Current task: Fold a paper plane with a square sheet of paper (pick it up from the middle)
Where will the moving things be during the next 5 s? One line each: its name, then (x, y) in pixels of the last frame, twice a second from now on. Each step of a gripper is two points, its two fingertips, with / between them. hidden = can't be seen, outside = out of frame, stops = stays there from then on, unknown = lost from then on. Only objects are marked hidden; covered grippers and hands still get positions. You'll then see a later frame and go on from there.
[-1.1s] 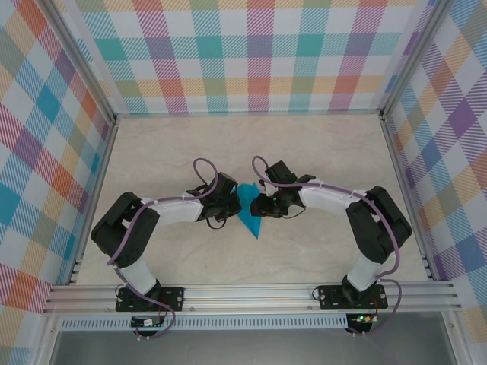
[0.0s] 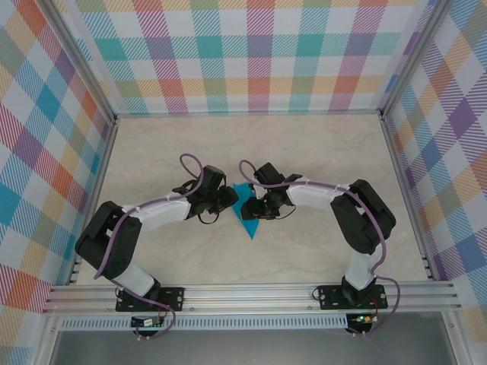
blue paper plane: (246, 207) (245, 208) (246, 209) (247, 209) (250, 208) (253, 204) (260, 198) (263, 193) (261, 179) (259, 170) (258, 170)
robot's left gripper: (229, 201)/(235, 198) (225, 203)/(230, 200) (213, 202)/(217, 198) (212, 203)/(217, 199) (211, 204)/(216, 200) (209, 205)/(216, 199) (194, 214)/(214, 201) (192, 214)/(214, 200) (191, 212)/(213, 198) (190, 213)/(213, 199) (182, 183)/(207, 172)
robot's right gripper: (243, 218)/(254, 218) (239, 216)/(255, 215) (239, 218)/(256, 216) (243, 217)/(256, 216) (247, 216)/(255, 216) (253, 210)/(254, 210) (263, 200)/(268, 200) (265, 201)/(267, 201) (261, 180)/(263, 180) (259, 178)/(262, 178) (254, 159)/(270, 159)

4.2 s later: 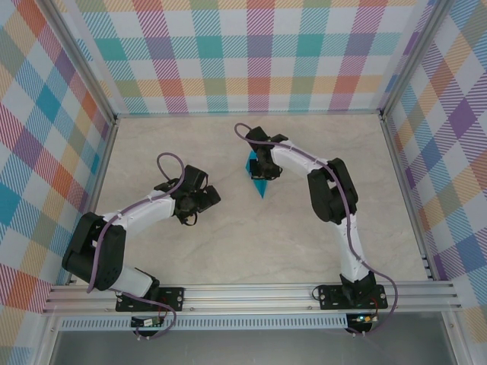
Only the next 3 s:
robot's left gripper: (190, 213)/(213, 199) (190, 210)/(213, 197) (167, 167)/(194, 157) (134, 183)/(162, 174) (142, 188)/(168, 182) (151, 184)/(176, 180) (152, 182)/(178, 179)
robot's right gripper: (259, 178)/(261, 178) (258, 178)/(263, 178) (266, 134)/(294, 136) (332, 169)/(360, 176) (329, 174)/(356, 177) (323, 175)/(348, 176) (322, 174)/(348, 175)

